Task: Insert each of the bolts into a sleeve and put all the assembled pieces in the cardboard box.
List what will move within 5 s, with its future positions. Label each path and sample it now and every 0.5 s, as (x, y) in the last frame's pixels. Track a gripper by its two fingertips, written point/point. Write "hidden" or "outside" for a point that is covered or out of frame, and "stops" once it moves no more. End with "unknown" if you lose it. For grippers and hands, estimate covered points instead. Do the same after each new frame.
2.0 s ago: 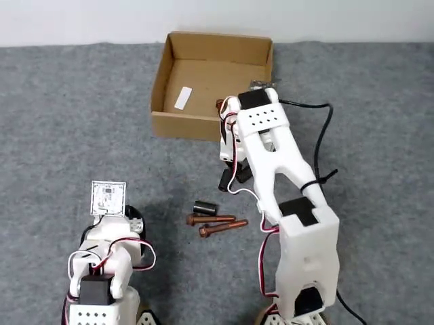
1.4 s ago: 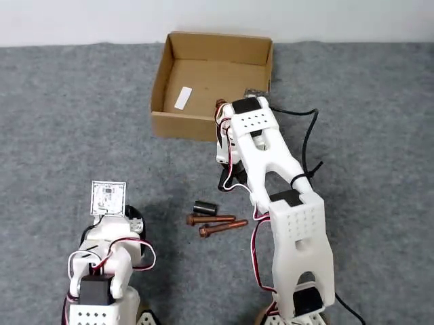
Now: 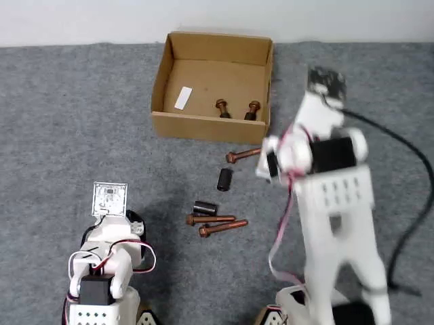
black sleeve: (205, 208) (205, 208) (205, 208) (205, 208) (205, 208) hidden (209, 192) stops
copper bolt: (223, 227) (223, 227) (223, 227) (223, 227) (223, 227) (223, 227) (206, 220) (199, 218) (199, 218) (198, 219) (200, 213)
copper bolt: (210, 219) (210, 219) (210, 219) (210, 219) (210, 219) (210, 219) (208, 204) (206, 200) stops
left gripper: (126, 211)/(132, 211) (125, 204)/(131, 205) (122, 180)/(128, 181) (161, 223)/(174, 223) (186, 226)/(209, 228) (192, 234)/(214, 237) (179, 220)/(195, 217) (181, 200)/(193, 197) (185, 203)/(204, 202) (188, 207)/(206, 207) (194, 205)/(204, 204)
right gripper: (281, 169)/(296, 171) (294, 201)/(309, 207) (301, 221)/(317, 230) (301, 221)/(317, 231) (304, 220)/(320, 230) stops

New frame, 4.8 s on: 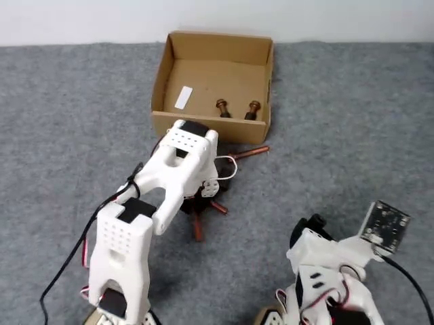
black sleeve: (317, 222) (317, 222) (302, 223) (287, 223) (258, 233) (229, 242) (229, 238) stops
copper bolt: (197, 219) (205, 204) (197, 197) (188, 190) (201, 194) (215, 198) (213, 205) (209, 206) (212, 213) (217, 221) (222, 224)
left gripper: (189, 212)/(200, 211) (200, 194)/(210, 193) (190, 188)/(201, 188) (179, 182)/(191, 182) (190, 187)/(204, 189) (201, 191)/(216, 196) (202, 198)/(217, 204) (197, 200)/(213, 204) (202, 207)/(217, 212) (205, 212)/(219, 218) (190, 204)/(205, 210)
right gripper: (305, 219)/(321, 230) (305, 219)/(321, 230) (290, 222)/(307, 229) (275, 224)/(292, 228) (248, 236)/(264, 234) (220, 248)/(237, 240) (219, 243)/(236, 235) (219, 241)/(236, 233) (219, 241)/(236, 233) (220, 241)/(237, 232) (220, 238)/(237, 228)

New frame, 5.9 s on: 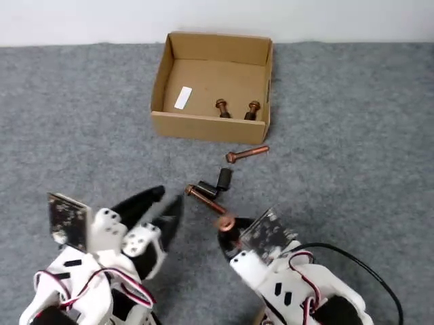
black sleeve: (229, 233) (251, 183) (246, 117) (234, 92) hidden hidden hidden hidden hidden hidden hidden
copper bolt: (231, 231) (251, 179) (246, 113) (234, 88) hidden hidden hidden hidden (229, 109) stops
left gripper: (162, 190)/(181, 196) (129, 199)/(134, 201) (124, 213)/(130, 214) (123, 213)/(130, 215) (123, 213)/(130, 215) (123, 213)/(130, 215) (123, 213)/(130, 215) (123, 213)/(130, 215) (123, 213)/(130, 215) (119, 213)/(126, 215) (119, 211)/(125, 212)
right gripper: (221, 234)/(237, 222) (240, 185)/(259, 179) (235, 120)/(254, 116) (226, 98)/(243, 94) (231, 108)/(248, 103) (228, 126)/(246, 120) (221, 150)/(241, 143) (216, 170)/(236, 164) (215, 185)/(232, 180) (211, 185)/(228, 180) (224, 160)/(241, 156)

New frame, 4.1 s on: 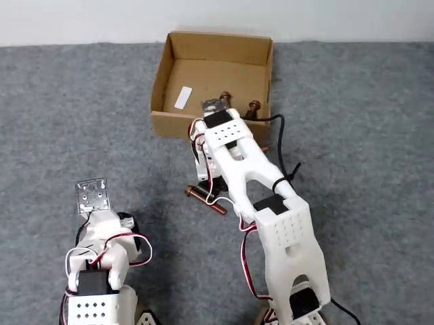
black sleeve: (224, 181) (220, 179) hidden hidden (284, 217) (284, 216) stops
left gripper: (123, 213)/(130, 215) (119, 213)/(126, 214) (120, 211)/(126, 212) (123, 209)/(130, 209) (123, 202)/(130, 203) (136, 202)/(145, 202) (162, 200)/(176, 196) (178, 199)/(198, 200) (186, 200)/(209, 202) (183, 201)/(205, 200) (187, 194)/(203, 193)
right gripper: (214, 188)/(231, 183) (214, 180)/(230, 175) (234, 170)/(250, 167) (272, 211)/(289, 212) (273, 218)/(292, 221) (272, 218)/(292, 221) stops

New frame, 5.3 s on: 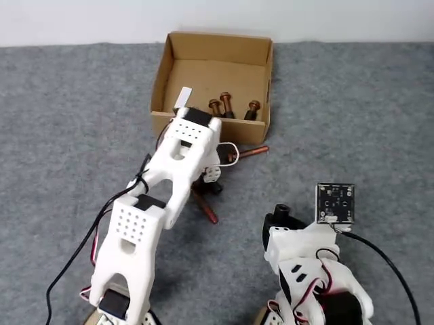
black sleeve: (281, 214) (277, 215) (277, 215) (277, 215) (277, 215) (277, 215) (257, 223) (229, 243) (214, 258) (205, 255) (205, 253)
copper bolt: (203, 204) (197, 195) (202, 204) (203, 205) (203, 204) (213, 184) (188, 198) (173, 209) (173, 211) (183, 220) (188, 226)
left gripper: (191, 193)/(204, 192) (186, 182)/(199, 181) (189, 193)/(204, 194) (194, 199)/(207, 200) (197, 198)/(209, 198) (208, 174)/(220, 175) (184, 201)/(196, 202) (167, 207)/(180, 209) (167, 207)/(181, 209) (176, 213)/(189, 216) (182, 220)/(194, 223)
right gripper: (271, 215)/(290, 219) (266, 217)/(285, 220) (266, 217)/(285, 220) (266, 217)/(285, 220) (266, 217)/(285, 220) (266, 217)/(285, 220) (247, 227)/(265, 225) (220, 250)/(237, 241) (206, 266)/(221, 254) (196, 263)/(212, 249) (196, 259)/(212, 245)

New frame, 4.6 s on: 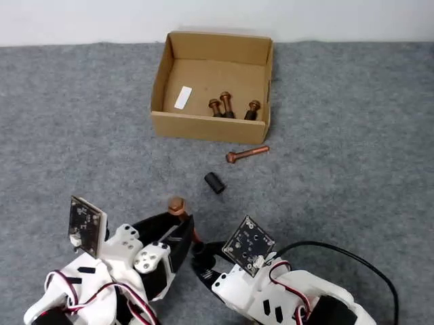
black sleeve: (203, 255) (205, 253) (203, 251) (206, 246) (217, 233) (224, 175) (230, 107) (234, 88) hidden hidden hidden
copper bolt: (185, 221) (189, 227) (194, 237) (202, 241) (215, 229) (224, 172) (230, 104) (234, 86) hidden hidden hidden
left gripper: (178, 214)/(191, 217) (183, 221)/(195, 224) (188, 231)/(201, 236) (191, 232)/(209, 256) (174, 217)/(204, 233) (153, 210)/(176, 219) (132, 206)/(143, 209) (116, 204)/(123, 204) (111, 203)/(119, 204) stops
right gripper: (194, 262)/(210, 248) (196, 259)/(212, 244) (197, 258)/(210, 239) (199, 250)/(210, 231) (207, 237)/(221, 219) (215, 180)/(230, 167) (222, 113)/(238, 106) (226, 94)/(243, 89) (230, 107)/(246, 102) (226, 132)/(243, 124) (217, 163)/(234, 152)

